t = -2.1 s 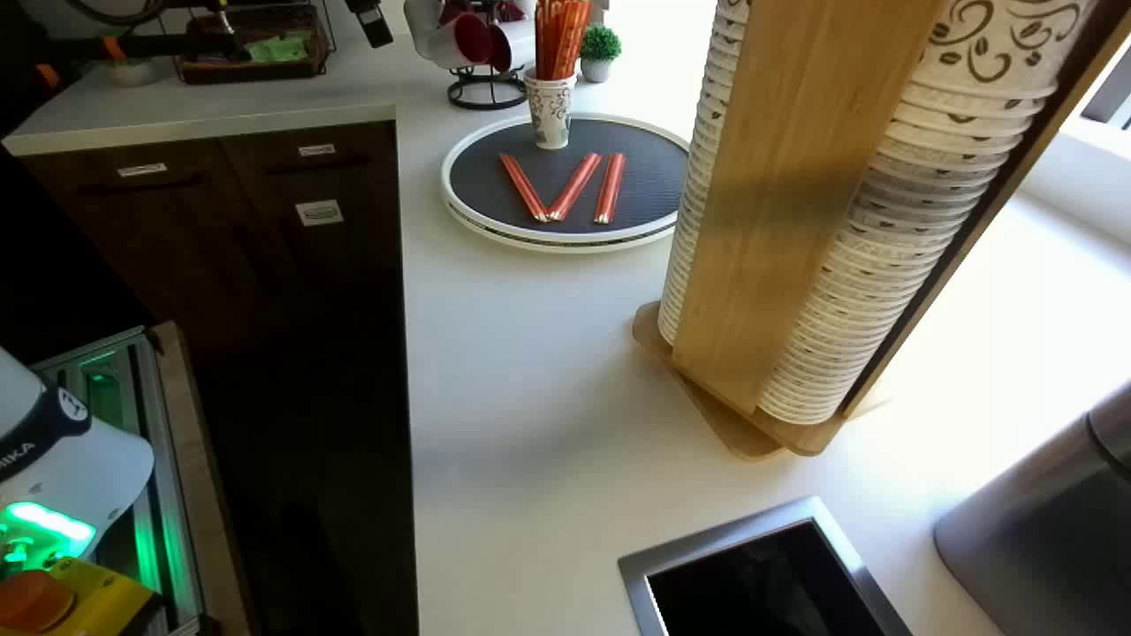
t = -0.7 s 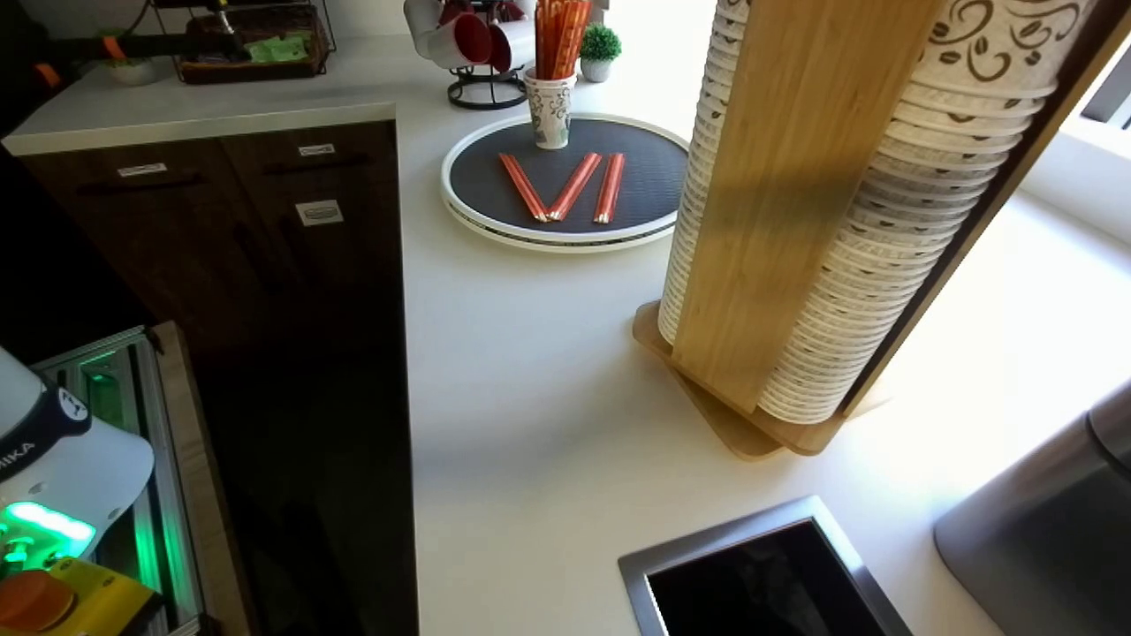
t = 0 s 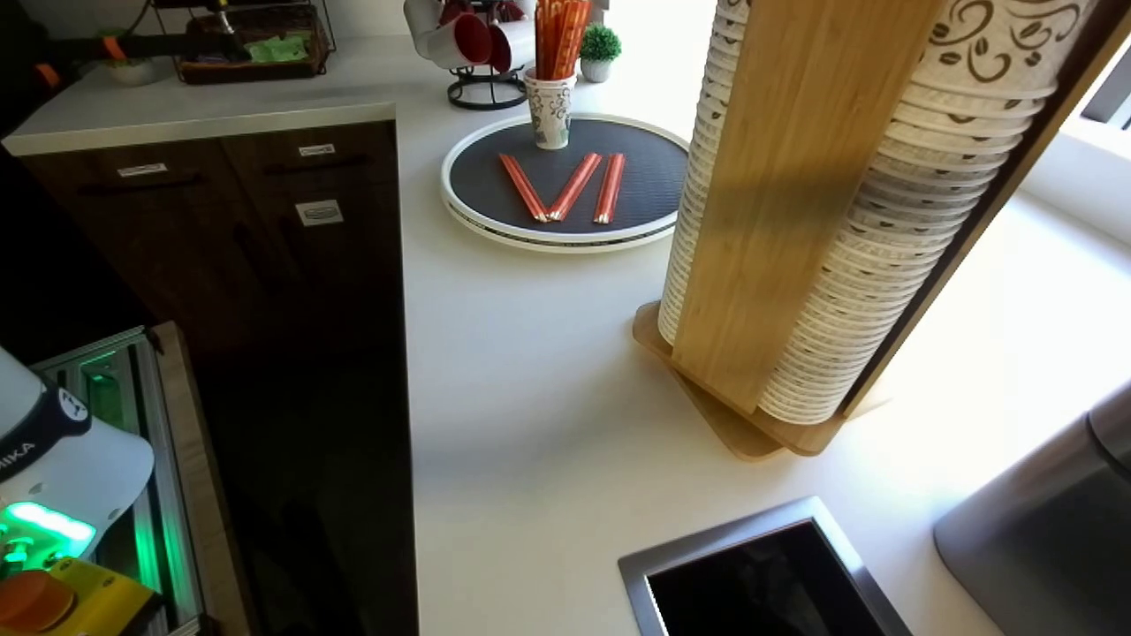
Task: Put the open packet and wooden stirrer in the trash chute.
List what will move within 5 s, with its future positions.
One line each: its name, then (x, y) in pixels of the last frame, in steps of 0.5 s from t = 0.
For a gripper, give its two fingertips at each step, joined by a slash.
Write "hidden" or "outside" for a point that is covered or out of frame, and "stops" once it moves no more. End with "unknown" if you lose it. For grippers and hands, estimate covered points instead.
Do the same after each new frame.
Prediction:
gripper: outside outside outside outside outside outside outside stops

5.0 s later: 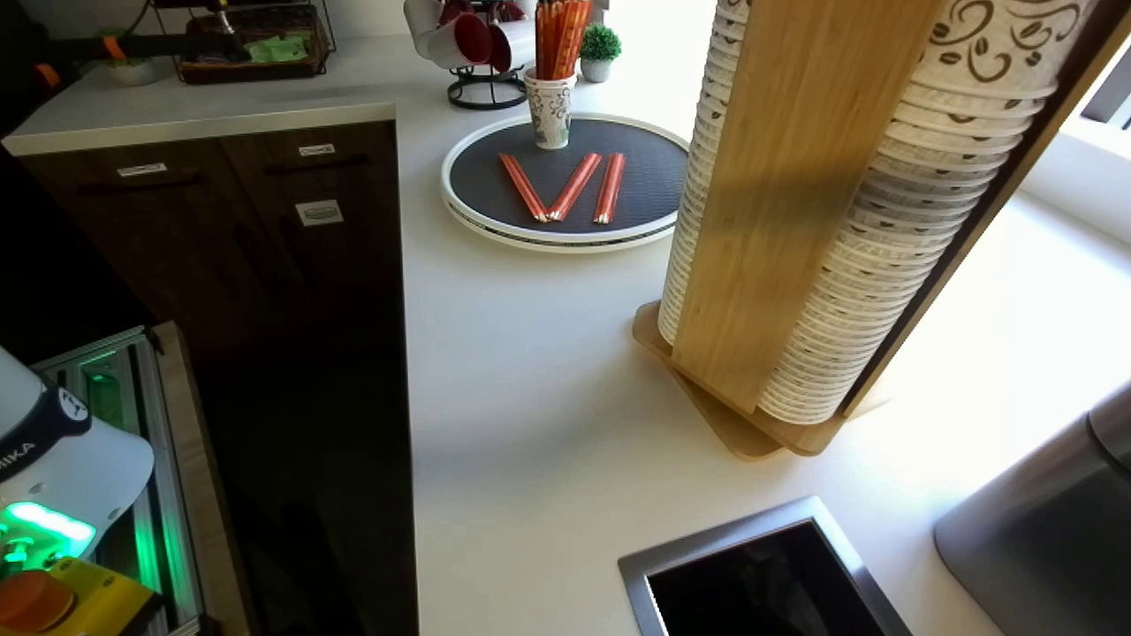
orange open packet with wooden stirrer: (544, 46) (544, 45) (539, 33) (532, 7) hidden hidden hidden hidden hidden hidden hidden
gripper: (553, 0)/(549, 0) outside outside outside outside outside outside outside outside outside outside

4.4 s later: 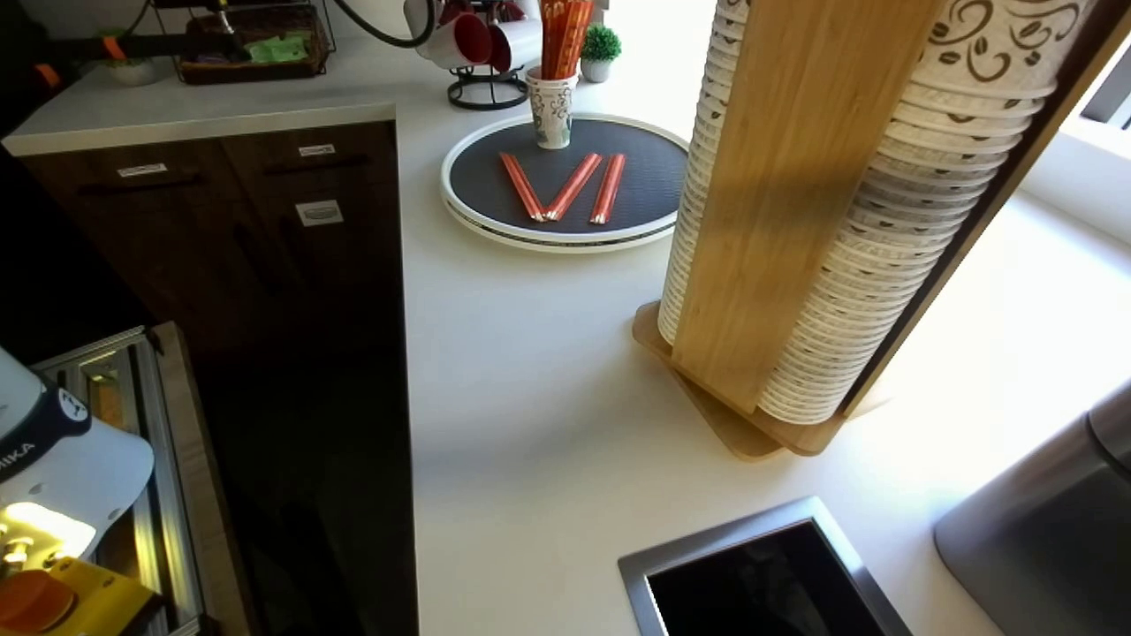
orange open packet with wooden stirrer: hidden hidden (645, 30) (638, 110) (641, 141) (653, 149) (631, 154) (568, 144) (500, 127) (439, 239) (398, 357)
gripper: outside outside outside (570, 78)/(570, 73) (579, 80)/(580, 75) (584, 108)/(585, 102) (566, 99)/(566, 94) (511, 75)/(511, 70) (427, 26)/(429, 20) (329, 98)/(334, 93) (242, 170)/(253, 164)

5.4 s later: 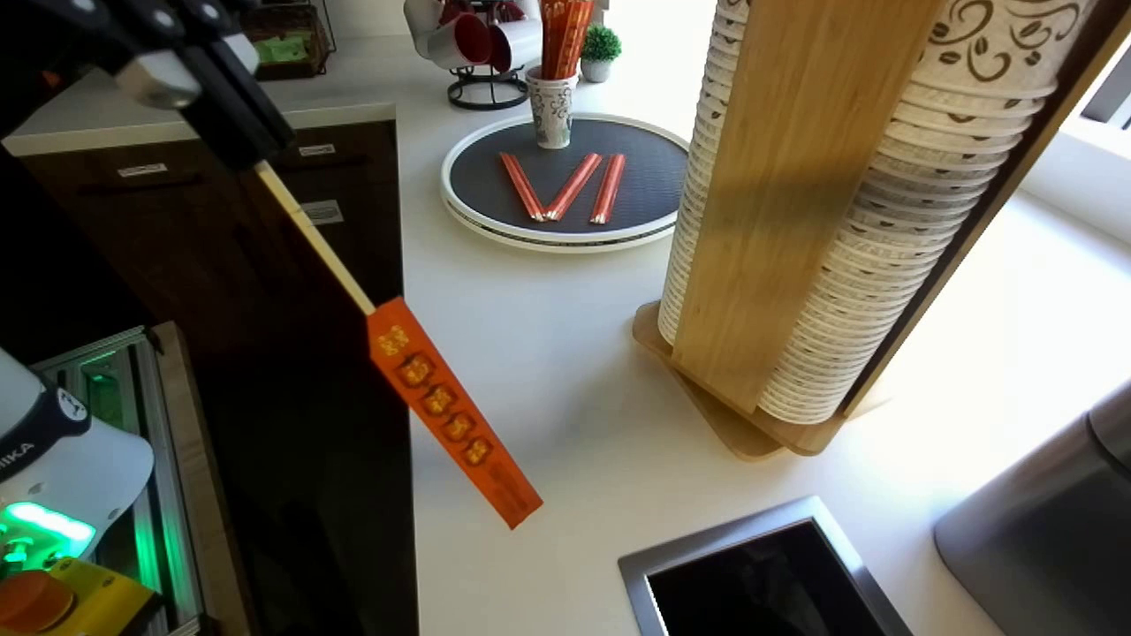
orange open packet with wooden stirrer: (413, 359) (549, 425) (617, 548) (698, 594) (785, 567) hidden hidden hidden hidden hidden hidden
gripper: (259, 164)/(269, 159) (400, 195)/(408, 190) (472, 340)/(480, 332) (574, 446)/(579, 434) (668, 440)/(668, 427) (688, 535)/(694, 409) (607, 450)/(625, 334) (466, 269)/(479, 199) (250, 7)/outside outside outside

